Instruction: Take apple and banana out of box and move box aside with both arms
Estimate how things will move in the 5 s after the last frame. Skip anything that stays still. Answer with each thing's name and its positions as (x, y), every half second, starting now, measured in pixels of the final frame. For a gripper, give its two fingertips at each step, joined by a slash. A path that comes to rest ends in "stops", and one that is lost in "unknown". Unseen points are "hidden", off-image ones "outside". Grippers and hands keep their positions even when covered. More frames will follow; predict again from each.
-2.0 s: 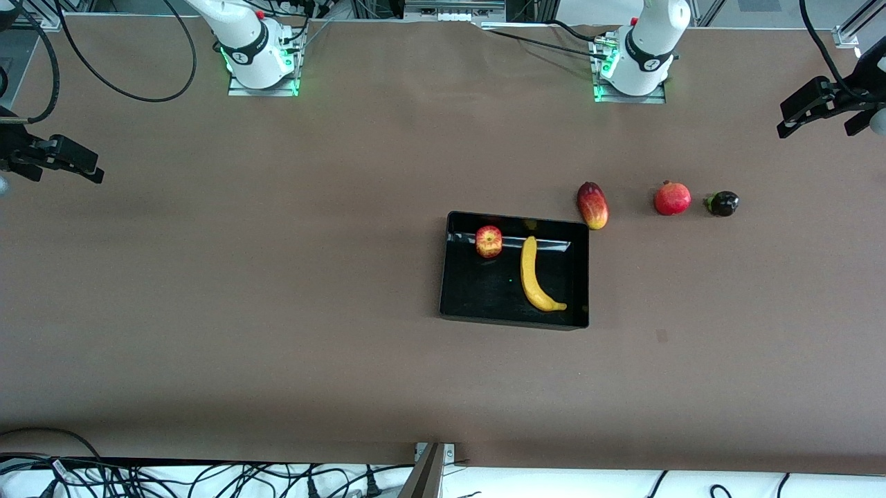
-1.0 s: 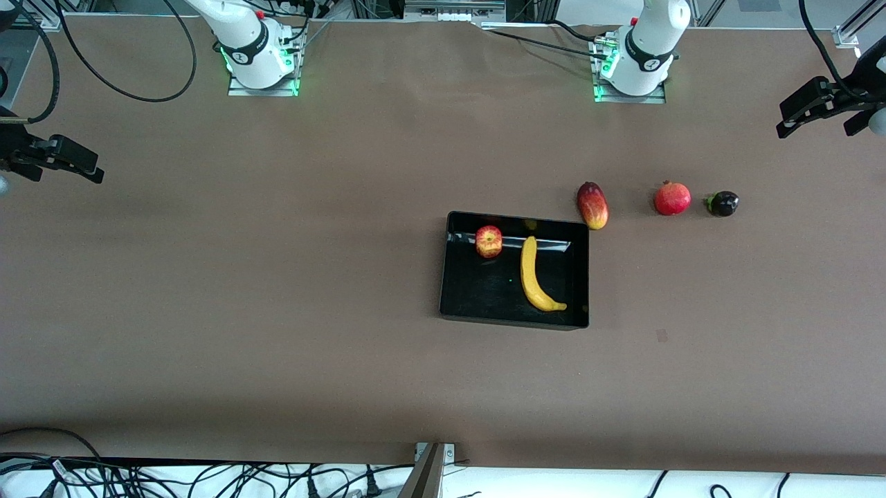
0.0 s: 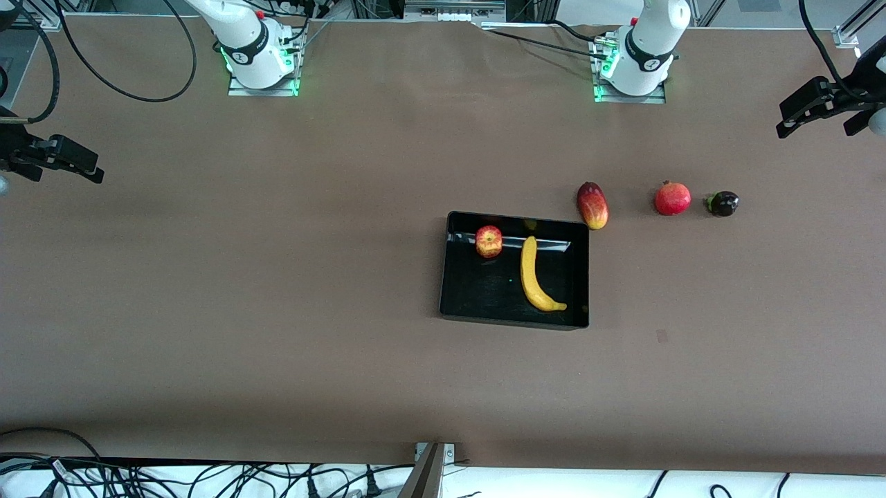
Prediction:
red-yellow apple: (489, 242) (489, 242) (489, 242) (489, 242) (489, 242) (489, 242) (489, 242) hidden hidden (519, 239) (578, 252)
robot's left gripper: (781, 133)/(844, 130) (778, 133)/(841, 131) (770, 135)/(831, 133) (712, 182)/(765, 174) (596, 252)/(638, 235) (515, 264)/(549, 247) (481, 253)/(514, 237) (467, 248)/(499, 233) (473, 245)/(495, 234) (479, 247)/(501, 236) (579, 260)/(606, 250)

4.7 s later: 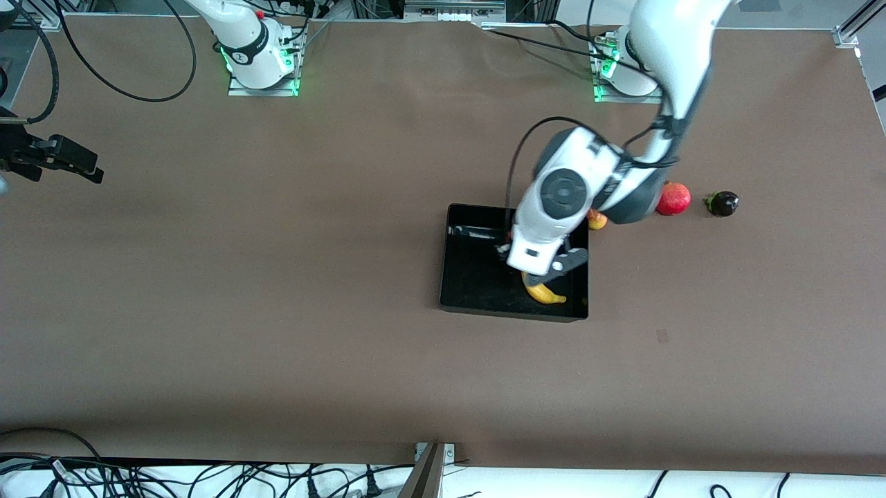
red-yellow apple: (519, 239) (631, 263) (675, 284) (672, 300) stops
yellow banana: (536, 271) (536, 271) (536, 271) (536, 271) (536, 271) (536, 271) (536, 271) (536, 271) (534, 271) (532, 270) (545, 252)
robot's left gripper: (511, 254)/(535, 241) (638, 268)/(666, 262) (651, 293)/(677, 290) (655, 306)/(681, 304) (658, 300)/(693, 298) (604, 281)/(643, 270) (536, 274)/(571, 259) (521, 284)/(553, 268) (515, 289)/(544, 272) (521, 285)/(533, 279) (536, 272)/(548, 265)

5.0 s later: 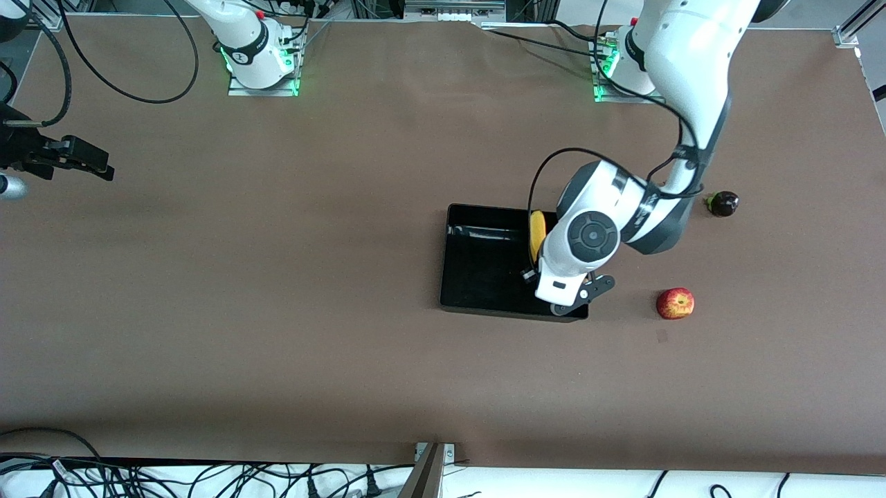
yellow banana: (545, 252) (627, 237) (728, 269) (722, 281) (716, 293) stops
black rectangular box: (515, 263) (515, 263) (515, 263) (515, 263) (515, 263) (513, 267) (471, 277) (399, 285) (301, 285) (241, 262) (229, 256)
robot's left gripper: (536, 271)/(549, 264) (610, 254)/(626, 249) (711, 280)/(727, 279) (699, 303)/(713, 302) (699, 304)/(722, 304) (737, 278)/(782, 275) (760, 234)/(811, 230) (768, 188)/(826, 186) (760, 185)/(820, 183) (763, 182)/(824, 180) (770, 177)/(832, 174)
robot's right gripper: (54, 174)/(109, 175) (84, 175)/(138, 173) (239, 242)/(286, 236) (372, 243)/(413, 246) (426, 241)/(462, 245) (445, 249)/(452, 250) (427, 256)/(429, 256) (325, 267)/(328, 268) (224, 264)/(227, 264) (168, 252)/(170, 252) (163, 245)/(165, 245)

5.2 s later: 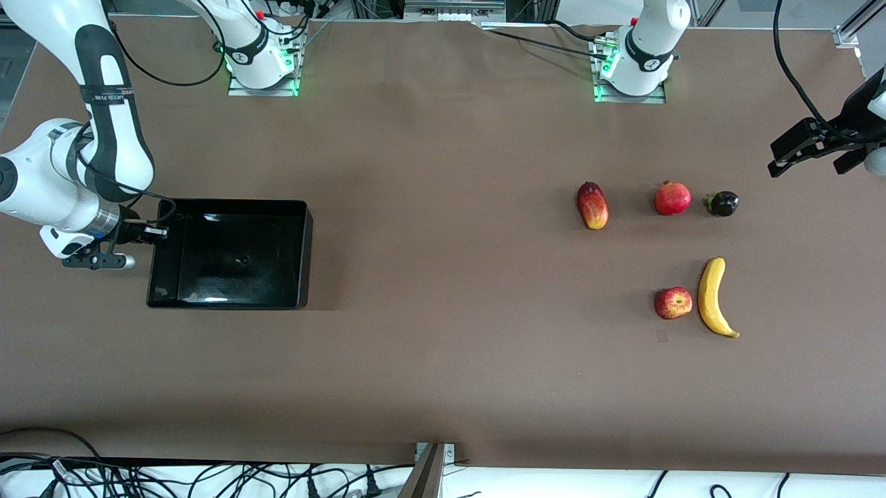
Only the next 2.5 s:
robot's right gripper: (165, 243)/(167, 244) (152, 243)/(177, 243) (100, 228)/(140, 225) (27, 197)/(81, 192) (16, 190)/(75, 189) (39, 165)/(95, 166)

